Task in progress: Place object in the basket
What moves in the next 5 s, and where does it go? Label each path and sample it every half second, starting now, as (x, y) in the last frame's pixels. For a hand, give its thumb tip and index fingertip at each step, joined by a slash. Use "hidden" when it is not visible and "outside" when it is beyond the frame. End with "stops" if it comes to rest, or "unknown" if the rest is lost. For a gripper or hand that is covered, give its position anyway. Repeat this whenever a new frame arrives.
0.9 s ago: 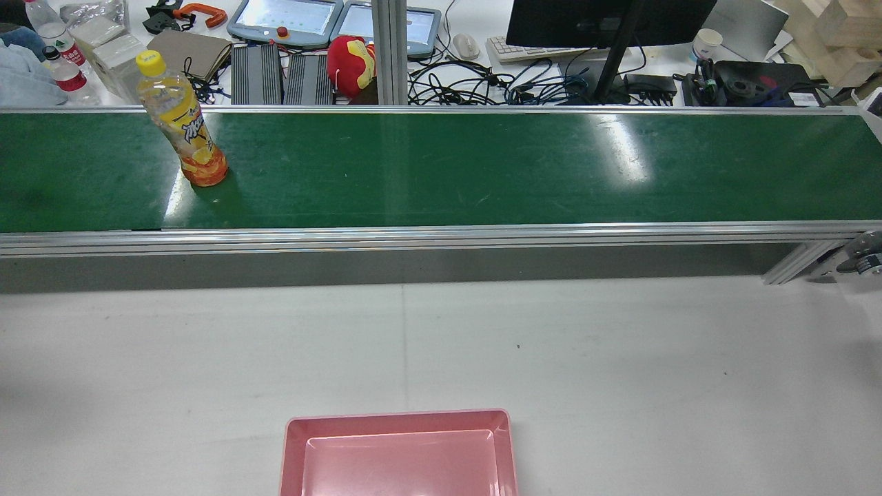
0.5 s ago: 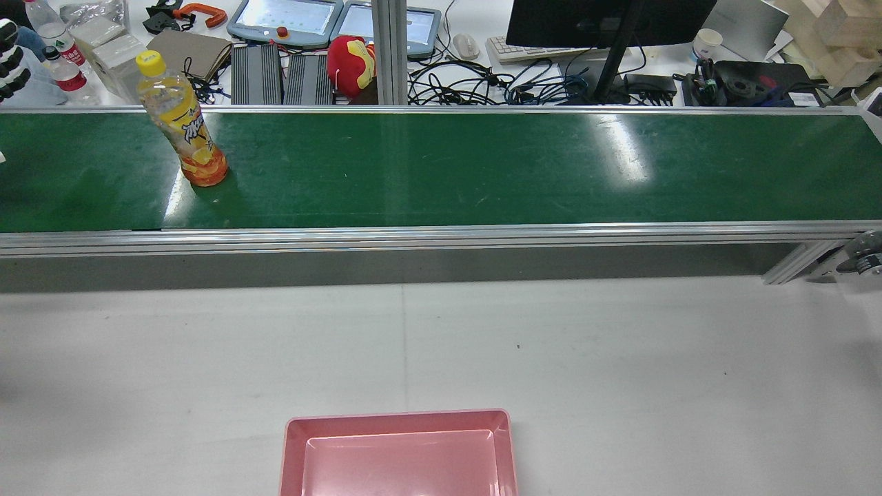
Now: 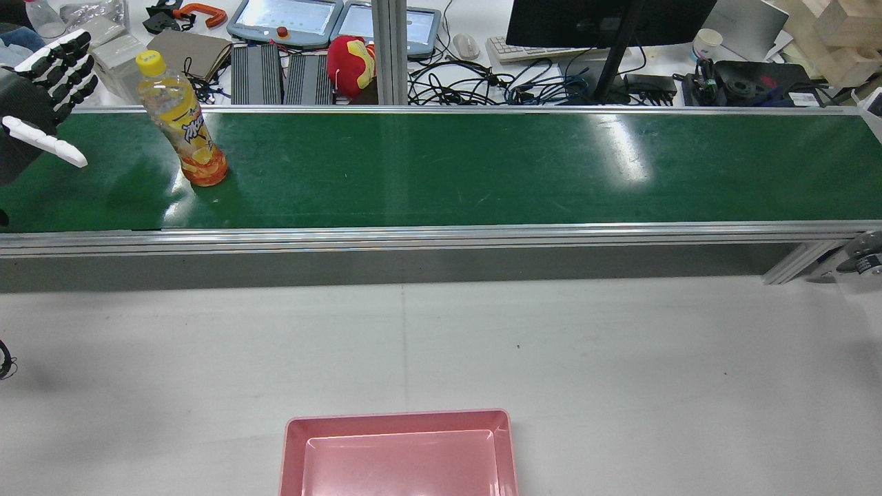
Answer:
orange drink bottle with yellow cap: (182, 121) (182, 121) (182, 121) (182, 121) (182, 121) (181, 121) (191, 121) (244, 150) (328, 257) (374, 360) (379, 423)
black and white robot hand: (84, 163)/(87, 36) (113, 169)/(109, 42) (152, 176)/(148, 51) (182, 178)/(184, 58) (198, 171)/(205, 62) (209, 147)/(210, 80) (226, 126)/(220, 97) (279, 161)/(279, 130) (359, 274)/(367, 237) (406, 385)/(422, 339) (409, 453)/(435, 401)

